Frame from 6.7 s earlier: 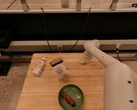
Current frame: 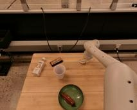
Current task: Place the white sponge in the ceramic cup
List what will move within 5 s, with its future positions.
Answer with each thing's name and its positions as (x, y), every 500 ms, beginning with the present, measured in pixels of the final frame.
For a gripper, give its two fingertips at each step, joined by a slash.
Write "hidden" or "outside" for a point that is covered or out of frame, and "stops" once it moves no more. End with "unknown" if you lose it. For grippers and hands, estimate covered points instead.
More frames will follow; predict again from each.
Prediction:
robot's right gripper: (85, 63)/(85, 63) (85, 63)/(85, 63) (85, 63)/(85, 63) (85, 63)/(85, 63) (87, 65)/(84, 61) (89, 67)/(82, 58) (88, 68)/(81, 59) (83, 66)/(74, 58) (85, 65)/(76, 56) (85, 64)/(77, 56) (86, 64)/(78, 56)

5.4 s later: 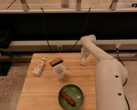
white sponge: (84, 62) (85, 63) (85, 65) (82, 64) (77, 63) (71, 64) (67, 64) (64, 65) (62, 66) (60, 67) (59, 68)
robot's right gripper: (86, 63)/(81, 59) (86, 61)/(85, 61) (85, 62)/(84, 61) (82, 61)/(81, 61) (76, 60)/(75, 59) (71, 60)/(70, 60) (67, 61)/(66, 61) (63, 62)/(62, 62) (61, 63)/(60, 63) (61, 65)/(57, 64) (64, 66)/(51, 64)

